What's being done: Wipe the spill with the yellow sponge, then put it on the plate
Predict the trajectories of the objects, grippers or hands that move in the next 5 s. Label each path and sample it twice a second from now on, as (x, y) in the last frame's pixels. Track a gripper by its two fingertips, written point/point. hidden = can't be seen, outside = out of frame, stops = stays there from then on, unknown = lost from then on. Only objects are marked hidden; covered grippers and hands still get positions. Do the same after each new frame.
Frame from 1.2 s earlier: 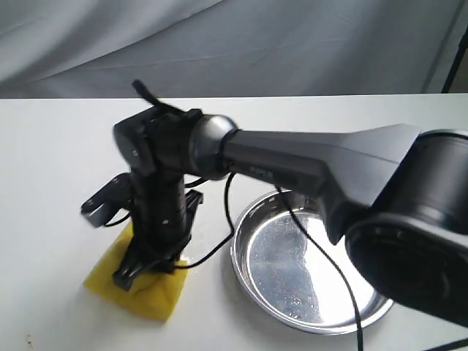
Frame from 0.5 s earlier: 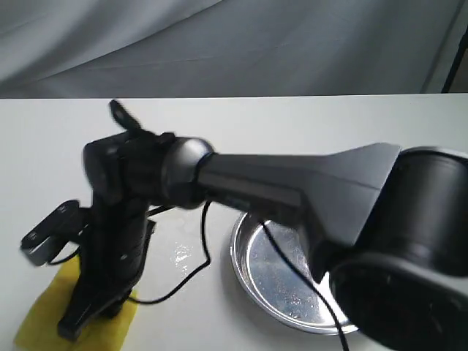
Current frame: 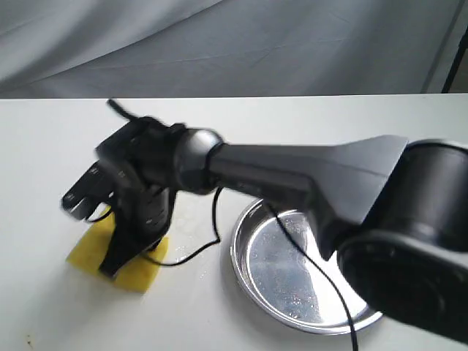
yellow sponge: (118, 251) (153, 153) (294, 182) (312, 235) (316, 241) (320, 247) (324, 252) stops
robot's right gripper: (149, 249)/(151, 245) (183, 159)/(186, 157) (312, 185)/(315, 183) (324, 234)/(339, 226) (315, 212)/(347, 198) (437, 167)/(437, 167) outside outside outside outside outside

